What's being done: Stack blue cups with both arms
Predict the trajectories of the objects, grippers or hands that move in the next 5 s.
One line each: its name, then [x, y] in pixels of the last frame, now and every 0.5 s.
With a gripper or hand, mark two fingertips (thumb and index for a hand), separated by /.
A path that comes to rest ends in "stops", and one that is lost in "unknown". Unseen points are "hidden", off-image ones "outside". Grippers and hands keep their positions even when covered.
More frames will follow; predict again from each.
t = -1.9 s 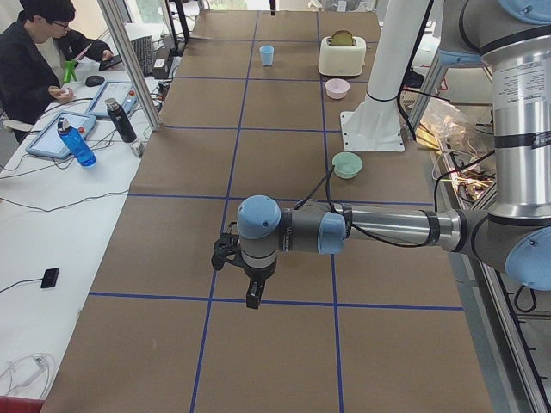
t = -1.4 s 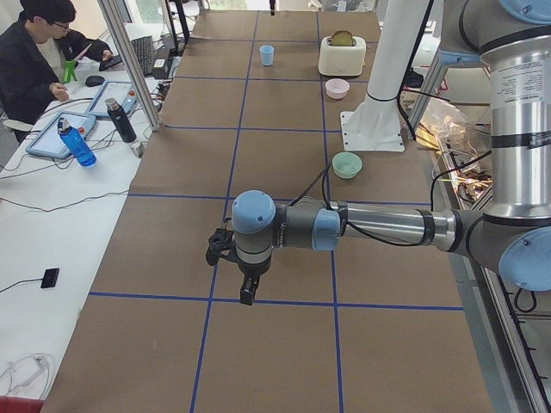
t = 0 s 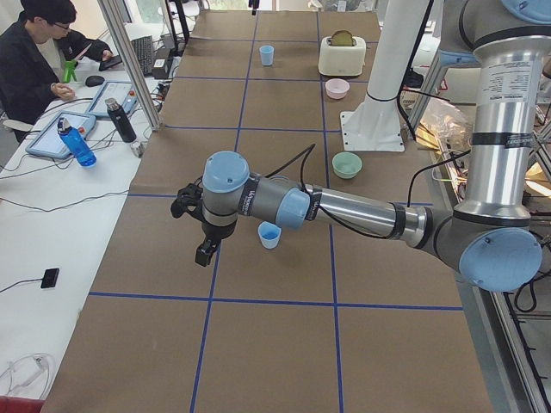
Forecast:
light blue cup: [269, 235] [269, 235] [269, 235] [269, 235] [269, 235] [266, 223] [255, 188] [255, 147] [270, 121] [274, 116] [275, 118]
robot's left gripper: [206, 261]/[224, 235] [221, 248]/[233, 223] [248, 251]/[256, 228] [261, 252]/[269, 232] [266, 247]/[270, 238] [266, 234]/[266, 233] [255, 198]/[255, 197] [251, 150]/[251, 150] [270, 119]/[270, 119] [276, 117]/[276, 117] [275, 119]/[275, 119]

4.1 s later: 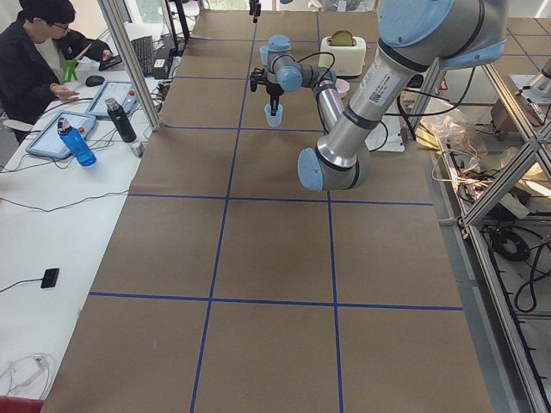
robot's left gripper: [273, 117]/[273, 116] [276, 118]/[276, 118] [275, 120]/[275, 119] [275, 121]/[275, 121] [275, 120]/[275, 120] [275, 123]/[275, 123] [271, 124]/[272, 114] [249, 144]/[256, 129] [212, 207]/[226, 187] [215, 280]/[232, 253] [238, 309]/[252, 278]
robot's right gripper: [254, 24]/[251, 17] [254, 24]/[251, 17] [254, 24]/[251, 17] [254, 24]/[251, 17] [254, 24]/[251, 17] [254, 24]/[251, 17] [254, 24]/[251, 17] [255, 24]/[251, 17] [260, 25]/[256, 18] [263, 32]/[259, 25] [267, 42]/[262, 35]

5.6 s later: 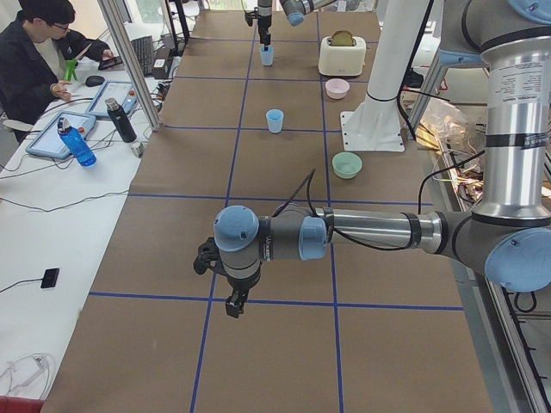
light blue cup: [267, 55] [267, 55] [259, 52] [255, 55] [261, 73] [268, 92] [271, 101] [275, 110] [275, 113] stops
hand on the left: [70, 83]/[71, 94] [67, 87]/[69, 95] [73, 87]/[80, 95] [79, 86]/[90, 94] stops
robot's left gripper: [240, 310]/[254, 280] [240, 310]/[254, 280] [240, 310]/[255, 280] [244, 308]/[254, 276] [249, 309]/[255, 276] stops
robot's right gripper: [266, 51]/[262, 45] [265, 51]/[264, 50] [262, 48]/[261, 48] [250, 47]/[250, 46] [253, 61]/[253, 60] [269, 86]/[269, 85] [274, 98]/[274, 98] [277, 103]/[277, 103] [276, 105]/[276, 104] [266, 103]/[269, 91] [240, 70]/[242, 59]

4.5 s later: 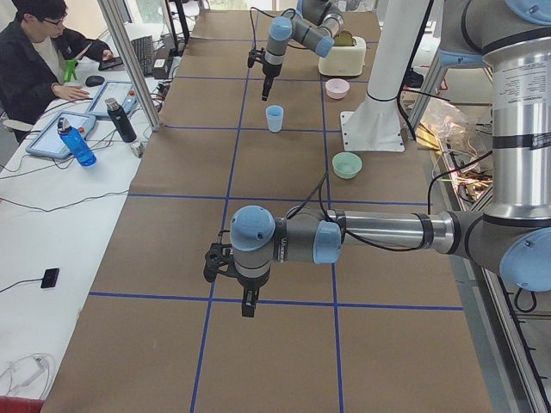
robot's left gripper: [250, 310]/[256, 277] [251, 309]/[256, 277] [252, 311]/[257, 279] [257, 315]/[261, 283] [258, 315]/[262, 283] [261, 317]/[265, 284] [264, 319]/[267, 287] [268, 321]/[271, 289] [269, 321]/[272, 288] [267, 317]/[270, 284] [267, 316]/[270, 283]
robot's right gripper: [264, 101]/[267, 89] [238, 67]/[239, 55] [231, 27]/[229, 18] [252, 6]/outside [270, 5]/outside [273, 6]/outside [273, 6]/outside [272, 6]/outside [273, 6]/outside [275, 7]/outside [279, 8]/outside

